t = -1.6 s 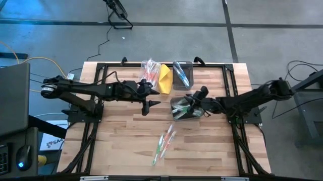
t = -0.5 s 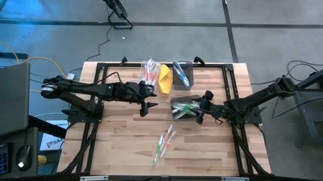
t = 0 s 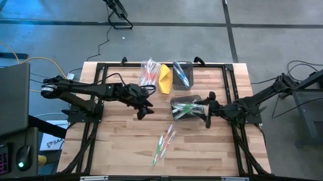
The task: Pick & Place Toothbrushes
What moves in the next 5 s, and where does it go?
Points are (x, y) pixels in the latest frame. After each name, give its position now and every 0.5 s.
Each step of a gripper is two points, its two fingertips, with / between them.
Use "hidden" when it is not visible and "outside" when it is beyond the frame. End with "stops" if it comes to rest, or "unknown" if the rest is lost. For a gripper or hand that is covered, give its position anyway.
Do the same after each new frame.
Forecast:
orange wrapped toothbrush: (166, 138) (166, 138) (166, 138) (166, 138) (166, 138) (166, 138) (166, 138) (171, 140) (176, 142) stops
orange wrapped toothbrush: (168, 145) (168, 145) (168, 145) (168, 145) (168, 145) (168, 145) (167, 144) (172, 147) (176, 149) stops
robot's left gripper: (153, 106)/(154, 112) (152, 111)/(154, 116) (155, 129)/(158, 134) (162, 142)/(165, 146) (155, 151)/(159, 153) (155, 150)/(158, 152) (155, 151)/(159, 153) (158, 151)/(158, 151) (153, 136)/(153, 136) (170, 118)/(170, 118) (184, 104)/(184, 104)
robot's right gripper: (192, 112)/(194, 103) (193, 121)/(193, 111) (192, 124)/(191, 114) (193, 127)/(191, 118) (194, 129)/(192, 120) (194, 129)/(192, 120) (194, 129)/(192, 120) (194, 131)/(192, 121) (195, 132)/(192, 122) (201, 140)/(196, 132) (210, 145)/(202, 137)

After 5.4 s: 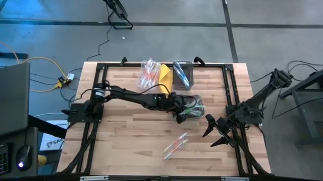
orange wrapped toothbrush: (176, 142) (176, 142) (176, 142) (176, 142) (176, 142) (176, 142) (175, 140) (174, 139) (175, 135) (176, 122) (174, 121)
robot's left gripper: (186, 108)/(186, 108) (184, 109)/(185, 110) (182, 108)/(183, 111) (172, 121)/(172, 121) (159, 127)/(159, 127) (153, 138)/(153, 138) (155, 139)/(155, 139) (155, 140)/(155, 140) (156, 134)/(156, 134) (160, 117)/(160, 117) (167, 121)/(166, 128)
robot's right gripper: (211, 146)/(203, 138) (211, 146)/(203, 138) (208, 144)/(202, 135) (197, 136)/(193, 127) (183, 138)/(181, 128) (181, 141)/(179, 132) (182, 138)/(181, 133) (182, 137)/(182, 137) (183, 141)/(183, 141) (184, 125)/(184, 124) (182, 124)/(182, 123)

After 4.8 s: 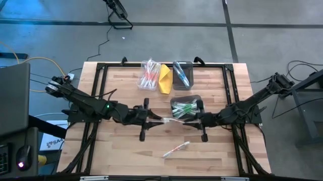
orange wrapped toothbrush: (176, 120) (173, 121) (171, 121) (170, 120) (169, 119) (163, 105) (154, 82) (150, 70) (151, 73) stops
robot's left gripper: (165, 121)/(165, 124) (171, 119)/(170, 128) (171, 121)/(170, 126) (171, 123)/(171, 124) (171, 122)/(171, 122) (164, 104)/(164, 105) (156, 74)/(156, 75) (150, 62)/(151, 63) (153, 70)/(153, 71) (150, 69)/(155, 71) (149, 64)/(154, 65)
robot's right gripper: (183, 123)/(183, 123) (178, 124)/(178, 124) (176, 123)/(176, 122) (176, 123)/(176, 123) (176, 126)/(176, 119) (183, 124)/(185, 112) (184, 123)/(186, 112) (184, 123)/(187, 112) stops

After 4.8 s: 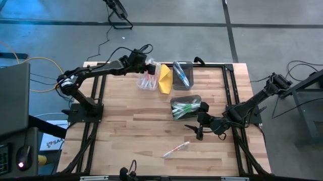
orange wrapped toothbrush: (176, 149) (176, 149) (176, 149) (176, 149) (176, 149) (176, 149) (176, 149) (176, 149) (176, 148) (174, 143) (171, 136)
robot's left gripper: (150, 67)/(155, 68) (146, 58)/(151, 60) (146, 68)/(150, 71) (154, 91)/(156, 99) (150, 117)/(149, 126) (140, 130)/(139, 138) (139, 132)/(138, 141) (139, 132)/(138, 141) (139, 132)/(138, 141) (139, 126)/(140, 135) (139, 113)/(142, 121)
robot's right gripper: (185, 125)/(187, 114) (185, 125)/(187, 114) (185, 125)/(187, 115) (185, 130)/(186, 120) (184, 131)/(184, 121) (178, 146)/(178, 135) (184, 150)/(184, 139) (185, 147)/(185, 139) (186, 147)/(185, 143) (187, 147)/(187, 146) (183, 136)/(183, 136)

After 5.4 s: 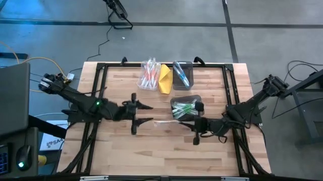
orange wrapped toothbrush: (169, 122) (166, 108) (159, 102) (158, 101) (156, 93) (146, 70) (145, 70) (146, 73) (148, 74) stops
robot's left gripper: (153, 109)/(153, 118) (157, 104)/(156, 114) (158, 100)/(158, 110) (158, 103)/(158, 104) (158, 89)/(159, 89) (149, 66)/(149, 66) (147, 67)/(147, 67) (147, 72)/(151, 74) (147, 65)/(152, 67) (148, 66)/(152, 67) (152, 76)/(153, 76)
robot's right gripper: (180, 122)/(180, 122) (174, 110)/(174, 110) (168, 103)/(168, 103) (167, 102)/(167, 102) (167, 107)/(168, 101) (172, 107)/(176, 94) (172, 107)/(176, 94) (172, 107)/(176, 94) (172, 107)/(176, 94) (172, 106)/(176, 95) (174, 98)/(175, 98)

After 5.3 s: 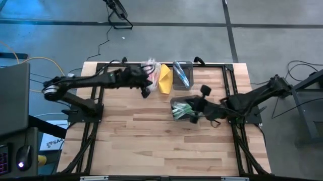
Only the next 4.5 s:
robot's left gripper: (153, 82)/(153, 82) (141, 95)/(141, 95) (131, 97)/(131, 97) (127, 99)/(127, 99) (124, 104)/(124, 104) (127, 111)/(127, 111) (127, 117)/(127, 117) (128, 113)/(128, 113) stops
robot's right gripper: (184, 100)/(184, 100) (191, 102)/(191, 102) (198, 96)/(198, 96) (209, 94)/(209, 94) (212, 96)/(212, 96) (208, 100)/(208, 100) (202, 106)/(202, 106) stops

